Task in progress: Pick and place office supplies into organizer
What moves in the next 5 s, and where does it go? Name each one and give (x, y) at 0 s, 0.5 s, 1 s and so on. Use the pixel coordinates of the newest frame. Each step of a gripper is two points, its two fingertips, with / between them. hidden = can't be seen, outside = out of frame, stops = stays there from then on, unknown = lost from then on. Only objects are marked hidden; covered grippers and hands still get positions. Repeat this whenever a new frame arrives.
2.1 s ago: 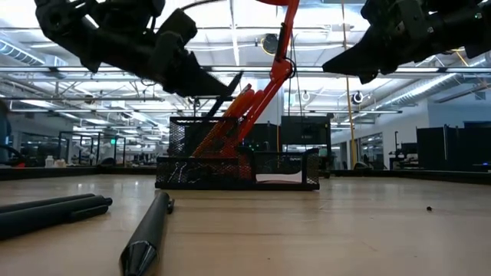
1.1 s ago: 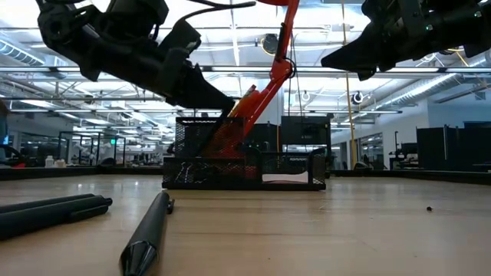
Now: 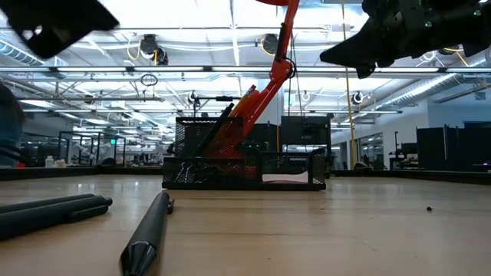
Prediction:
black pen: (40, 204) (40, 204) (40, 204) (40, 204) (37, 203) (29, 201) (29, 201) (35, 200) (75, 168) (154, 97) (232, 44)
robot's left gripper: (117, 17)/outside (67, 139)/(65, 123) (44, 164)/(49, 161) (33, 199)/(34, 203) outside outside (22, 203)/(27, 214) (37, 222)/(40, 230) (114, 200)/(114, 203) (211, 30)/(212, 30) (251, 15)/(251, 15)
robot's right gripper: (320, 58)/(320, 58) (318, 46)/(318, 46) (318, 47)/(318, 47) (320, 43)/(320, 44) stops

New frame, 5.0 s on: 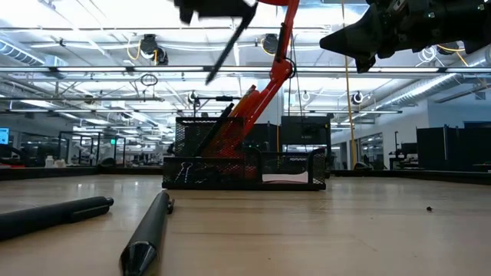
black pen: (48, 216) (48, 216) (48, 216) (48, 216) (48, 216) (48, 216) (48, 216) (48, 216) (51, 214) (61, 209) (70, 207)
robot's left gripper: (251, 9)/(252, 8) (234, 84)/(234, 84) (230, 85)/(230, 85) (179, 13)/(178, 12) outside (80, 35)/(80, 34) (78, 152)/(89, 145) (78, 195)/(100, 192) (53, 246)/(61, 260) (51, 245)/(49, 249) (98, 208)/(97, 211)
robot's right gripper: (320, 43)/(320, 44) (319, 40)/(319, 41) (319, 37)/(319, 37) (319, 41)/(319, 41) (320, 30)/(320, 31) stops

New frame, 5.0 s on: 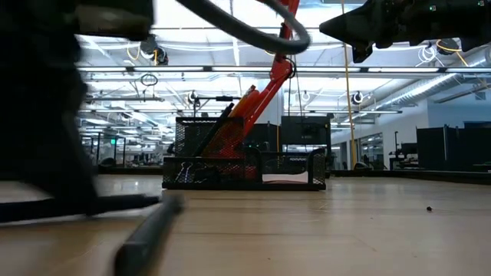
black pen: (71, 207) (129, 103) (163, 41) (185, 30) (200, 53) (215, 77) (218, 100) (215, 122) (214, 134) stops
robot's left gripper: (107, 204)/(107, 207) (187, 86)/(190, 86) outside outside (301, 16)/(302, 15) (253, 42)/(253, 41) (225, 89)/(225, 89) (232, 105)/(232, 105) (235, 117)/(235, 116) (235, 112)/(235, 110) (176, 46)/(167, 39)
robot's right gripper: (319, 27)/(319, 27) (319, 27)/(319, 28) (320, 28)/(319, 29) (319, 26)/(319, 26) (320, 32)/(320, 33) (320, 44)/(320, 44) (316, 40)/(315, 40) (314, 31)/(314, 31) (314, 31)/(314, 31) (314, 31)/(314, 31) (315, 43)/(315, 43)

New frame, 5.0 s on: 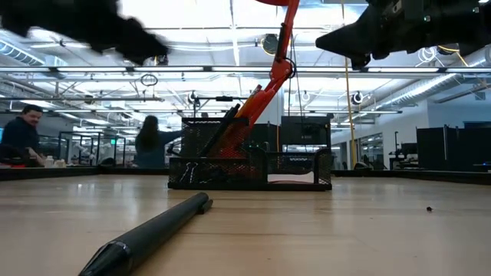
black pen: (148, 234) (148, 234) (148, 234) (148, 234) (148, 234) (148, 234) (139, 234) (115, 234) stops
robot's left gripper: (176, 46)/(167, 39) (105, 63)/(103, 63) (139, 88)/(139, 88) (147, 99)/(147, 99) (146, 100)/(145, 100) (149, 74)/(149, 73) (148, 82)/(147, 81) (148, 83)/(147, 82) (117, 82)/(114, 80) (99, 93)/(92, 93) (133, 64)/(106, 71)
robot's right gripper: (315, 43)/(315, 43) (338, 65)/(337, 65) (328, 49)/(327, 49) (216, 1)/(222, 32) outside/(184, 38) (204, 78)/(230, 106) (169, 178)/(200, 201) (185, 198)/(216, 217) (171, 42)/(187, 63) outside outside

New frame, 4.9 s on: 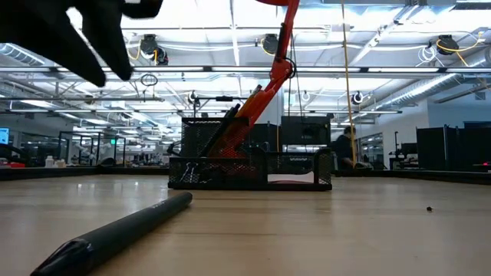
black pen: (115, 234) (115, 234) (115, 234) (115, 234) (115, 234) (115, 234) (115, 234) (115, 234) (115, 234) (114, 234) (132, 208)
robot's left gripper: (130, 75)/(109, 80) (147, 39)/(116, 48) (172, 40)/(146, 46) (143, 152)/(109, 168) (173, 159)/(137, 175) (201, 162)/(138, 185) (199, 192)/(135, 210) (197, 198)/(133, 214) (201, 188)/(123, 203) (189, 243)/(108, 249) (167, 244)/(146, 245)
robot's right gripper: outside outside outside (406, 1)/(406, 1) (406, 4)/(406, 4) (405, 7)/(405, 7) (404, 8)/(404, 8) (404, 9)/(404, 9) (398, 17)/(398, 17) stops

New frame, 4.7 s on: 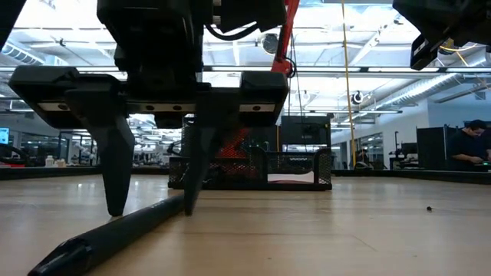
black pen: (114, 234) (145, 191) (177, 148) (201, 114) (199, 110) (197, 107) (200, 114) (205, 127) (204, 140) stops
robot's left gripper: (187, 242)/(123, 246) (164, 244)/(156, 244) (201, 169)/(196, 171) (196, 96)/(191, 98) (209, 34)/(205, 36) (194, 61)/(190, 63) (191, 90)/(187, 91) (208, 111)/(204, 112) (209, 133)/(205, 133) (219, 125)/(200, 129) (226, 111)/(197, 118)

